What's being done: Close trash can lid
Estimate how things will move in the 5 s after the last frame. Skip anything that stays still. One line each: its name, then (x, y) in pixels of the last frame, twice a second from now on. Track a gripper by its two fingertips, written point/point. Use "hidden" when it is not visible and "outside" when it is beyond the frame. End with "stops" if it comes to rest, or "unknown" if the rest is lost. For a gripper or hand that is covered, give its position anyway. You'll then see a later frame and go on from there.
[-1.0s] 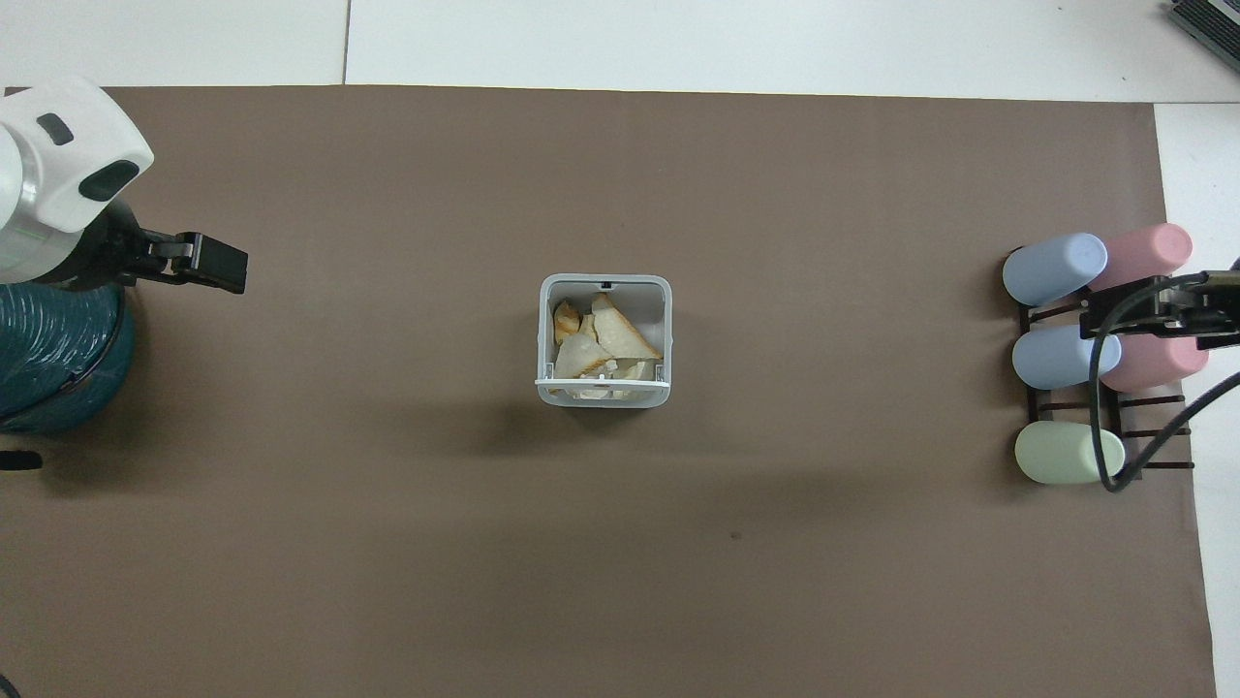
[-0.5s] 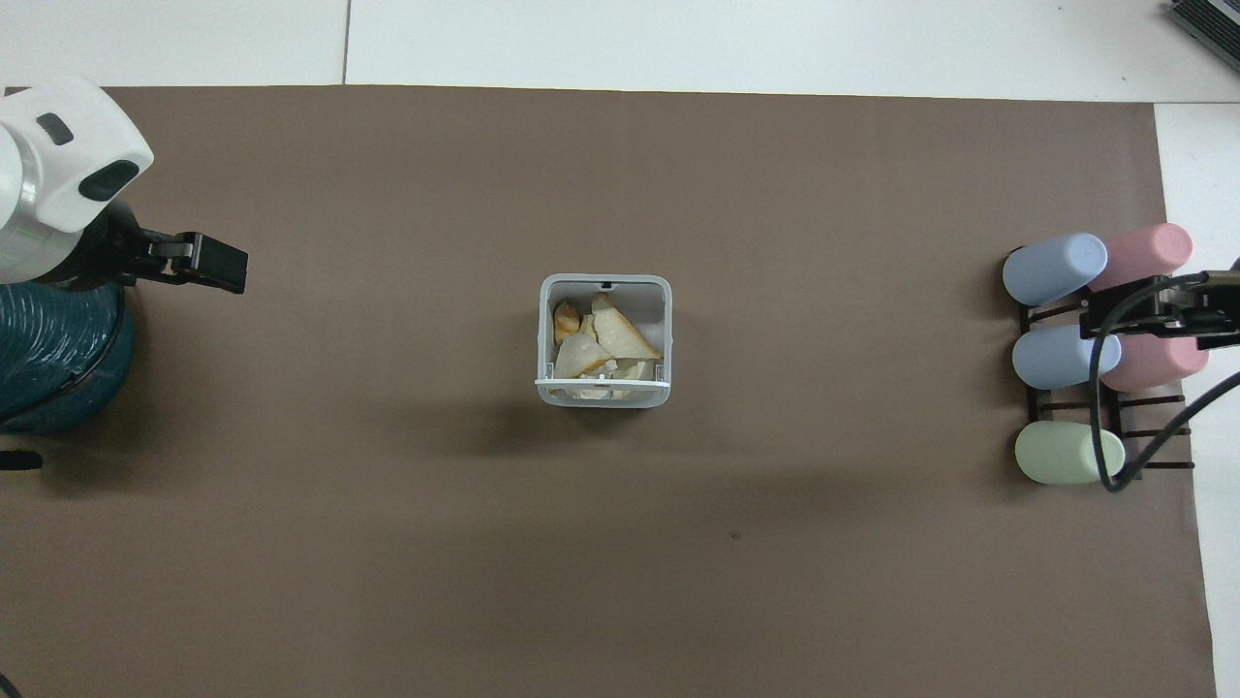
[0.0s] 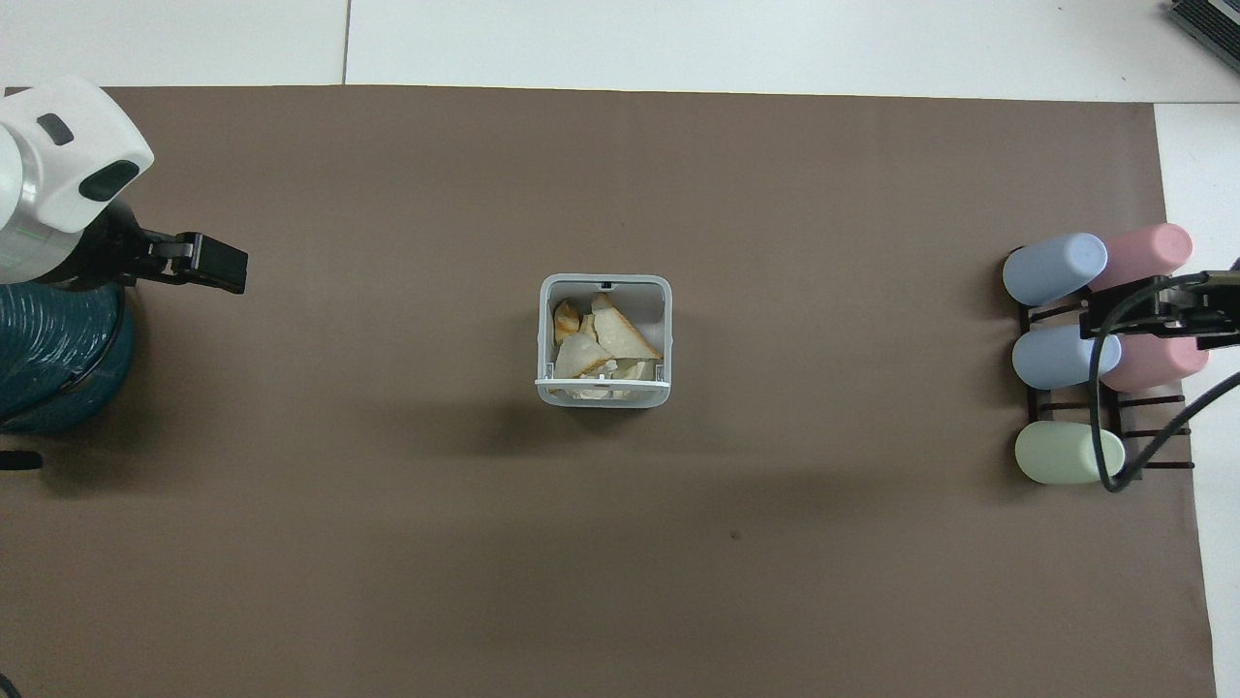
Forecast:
white trash can lid: (603, 390) (603, 390) (603, 390) (603, 390) (603, 390) (603, 389) (603, 377) (604, 355) (604, 346) stops
robot's left gripper: (231, 275)/(127, 269) (233, 276)/(170, 277) (311, 316)/(309, 316) (453, 355)/(452, 356) (537, 411)/(536, 411) (585, 422)/(583, 422) (600, 370)/(599, 371) (603, 326)/(602, 326) (603, 313)/(602, 313) stops

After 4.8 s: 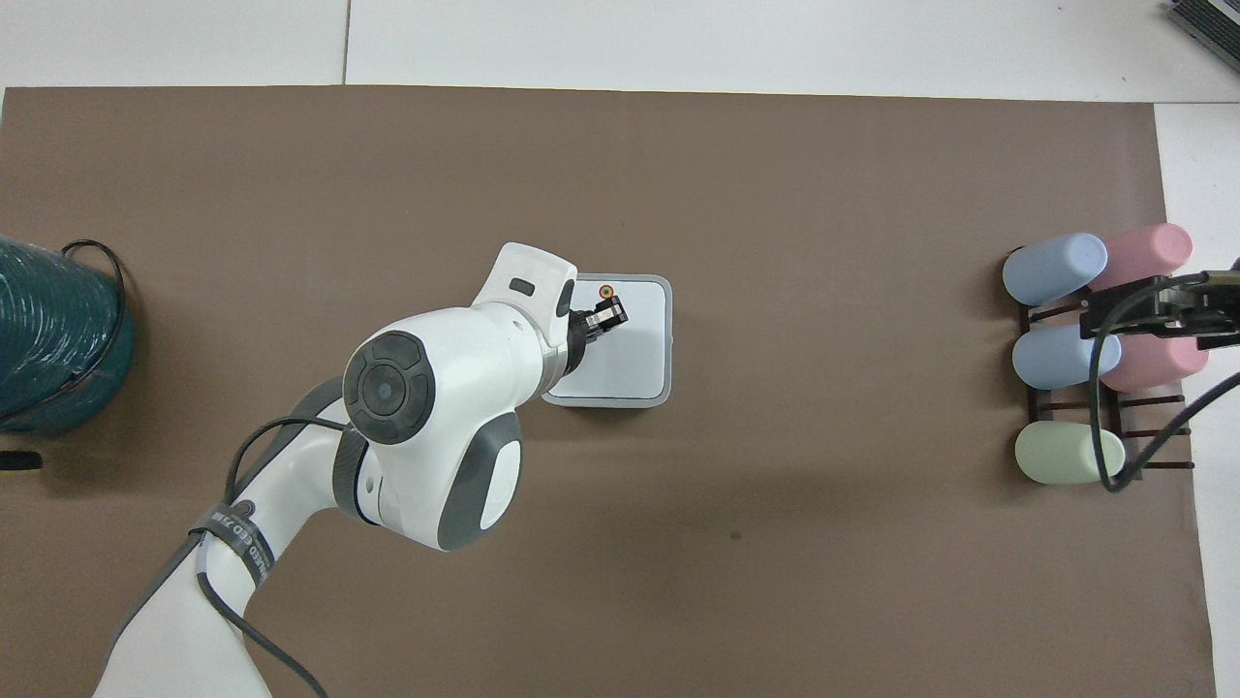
robot's left gripper: (603, 314)/(602, 314) (604, 313)/(603, 314) (605, 312)/(604, 312) (600, 301)/(599, 301) (462, 251)/(461, 251) (228, 261)/(227, 261) (171, 289)/(167, 289) (204, 289)/(121, 287) (209, 286)/(108, 283) (208, 278)/(106, 274) (204, 278)/(103, 273)

